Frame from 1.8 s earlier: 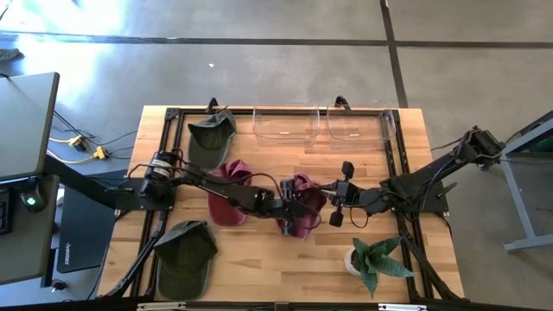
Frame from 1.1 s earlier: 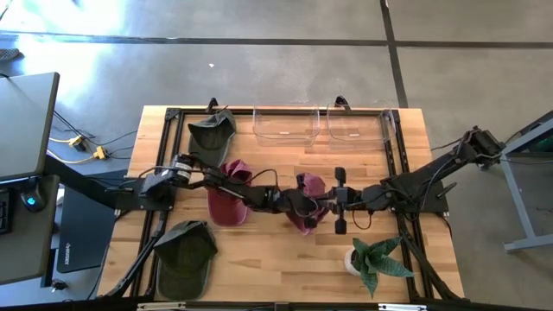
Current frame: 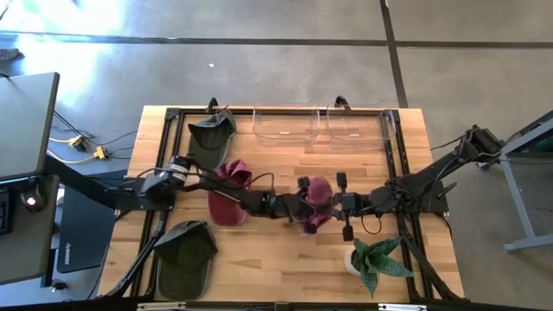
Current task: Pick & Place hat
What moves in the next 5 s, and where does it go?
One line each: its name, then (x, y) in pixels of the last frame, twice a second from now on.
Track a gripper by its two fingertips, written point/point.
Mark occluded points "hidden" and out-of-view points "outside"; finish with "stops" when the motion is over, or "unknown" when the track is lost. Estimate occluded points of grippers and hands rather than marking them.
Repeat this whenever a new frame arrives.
robot's left gripper: (331, 201)/(331, 201) (326, 195)/(326, 195) (302, 202)/(302, 202) (288, 194)/(288, 194) (287, 203)/(287, 203) (296, 219)/(296, 219) (300, 194)/(300, 194) (310, 184)/(310, 191) (313, 178)/(315, 187) (316, 178)/(316, 178) (315, 178)/(315, 178)
robot's right gripper: (314, 211)/(314, 210) (315, 214)/(315, 213) (319, 191)/(319, 190) (338, 182)/(340, 179) (342, 185)/(348, 179) (331, 200)/(333, 193) (332, 187)/(332, 186) (334, 187)/(334, 186) (329, 192)/(329, 192) (328, 191)/(328, 191) (322, 192)/(322, 192)

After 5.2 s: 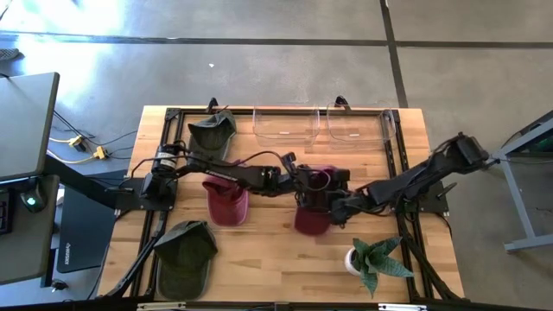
maroon cap: (316, 200) (314, 198) (313, 198) (311, 200) (308, 203) (307, 208) (309, 210) (312, 210) (312, 210) (312, 213) (311, 216)
robot's left gripper: (311, 174)/(311, 174) (301, 166)/(303, 173) (273, 157)/(276, 167) (259, 159)/(263, 167) (274, 203)/(277, 213) (279, 202)/(282, 212) (280, 203)/(283, 213) (280, 202)/(283, 212) (280, 202)/(283, 212) (286, 210)/(287, 221) (268, 174)/(272, 183)
robot's right gripper: (323, 193)/(323, 193) (329, 186)/(330, 184) (331, 171)/(336, 161) (317, 177)/(318, 176) (309, 205)/(309, 205) (308, 220)/(308, 212) (310, 205)/(311, 196) (314, 191)/(314, 190) (326, 192)/(329, 185) (325, 208)/(327, 201) (328, 216)/(330, 209)

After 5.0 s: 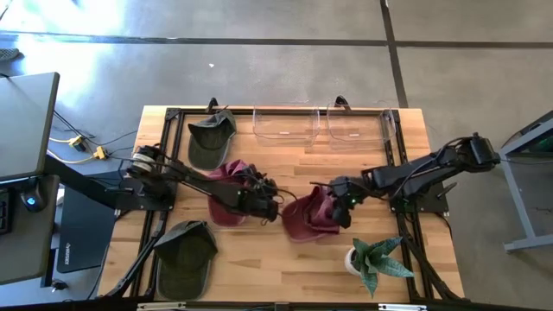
maroon cap: (311, 216) (313, 215) (313, 211) (309, 203) (309, 204) (309, 204) (308, 203) (301, 202) (300, 213) (296, 236) (296, 236)
robot's left gripper: (268, 174)/(272, 183) (304, 231)/(301, 242) (306, 227)/(305, 237) (279, 193)/(280, 201) (273, 194)/(273, 197) (282, 207)/(282, 210) (285, 210)/(284, 213) (276, 201)/(276, 205) (267, 200)/(268, 204) (283, 208)/(282, 214) (289, 211)/(283, 227)
robot's right gripper: (328, 216)/(330, 209) (346, 209)/(351, 202) (343, 205)/(347, 197) (343, 207)/(347, 199) (341, 215)/(342, 205) (333, 232)/(329, 222) (331, 223)/(325, 215) (312, 214)/(311, 212) (304, 215)/(304, 215) (301, 220)/(301, 220) (299, 218)/(299, 217)

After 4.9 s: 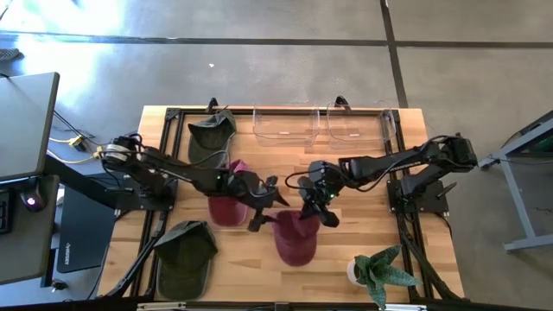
maroon cap: (296, 236) (296, 236) (295, 238) (297, 237) (297, 238) (293, 236) (293, 233) (294, 214) (296, 131) (299, 108) (300, 110)
robot's left gripper: (289, 207)/(283, 223) (287, 217)/(283, 226) (280, 234)/(279, 235) (281, 232)/(281, 232) (279, 234)/(278, 234) (280, 232)/(280, 233) (283, 228)/(283, 228) (277, 198)/(276, 203) (262, 184)/(263, 190) (276, 218)/(277, 224) (277, 219)/(278, 225)
robot's right gripper: (300, 219)/(300, 218) (300, 219)/(300, 219) (312, 229)/(306, 224) (319, 241)/(311, 232) (314, 235)/(309, 231) (304, 230)/(296, 218) (305, 233)/(300, 225) (299, 219)/(298, 217) (296, 122)/(296, 122) (299, 91)/(299, 91) (299, 96)/(300, 96)

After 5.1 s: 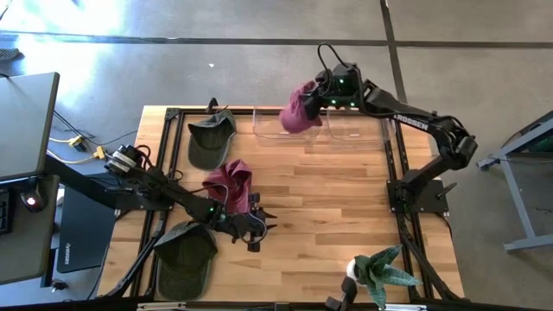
robot's left gripper: (277, 219)/(277, 225) (278, 219)/(278, 225) (278, 219)/(278, 225) (277, 219)/(278, 225) (277, 218)/(277, 225) (277, 217)/(278, 224) (243, 167)/(246, 172) (215, 148)/(223, 155) (216, 149)/(225, 156) (224, 151)/(233, 158) (223, 153)/(228, 158)
robot's right gripper: (300, 96)/(301, 96) (305, 98)/(305, 97) (298, 104)/(299, 103) (305, 106)/(306, 105) (309, 101)/(315, 96) (317, 130)/(322, 122) (307, 188)/(309, 179) (307, 209)/(307, 199) stops

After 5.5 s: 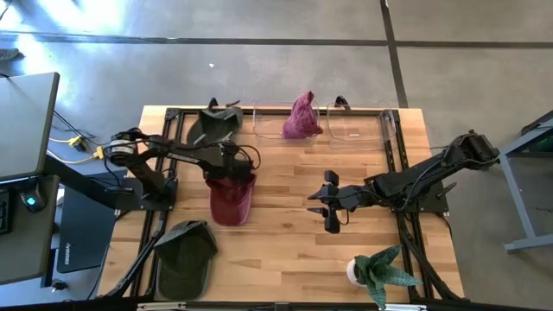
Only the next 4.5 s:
dark green cap: (213, 131) (245, 156) (277, 181) (298, 193) (299, 189) (297, 190) (292, 191) (293, 195) (299, 204) (304, 208)
robot's left gripper: (218, 146)/(218, 146) (247, 170)/(247, 170) (280, 215)/(280, 215) (278, 193)/(276, 195) (269, 195)/(267, 203) (267, 185)/(265, 192) (271, 208)/(270, 212) (271, 195)/(271, 198) (269, 197)/(268, 200) (283, 222)/(281, 225)
robot's right gripper: (307, 209)/(308, 200) (321, 208)/(320, 199) (338, 207)/(338, 197) (334, 215)/(333, 205) (334, 200)/(337, 192) (302, 216)/(302, 216) (307, 212)/(307, 209) (301, 220)/(300, 212) (325, 221)/(324, 220) (327, 220)/(327, 220)

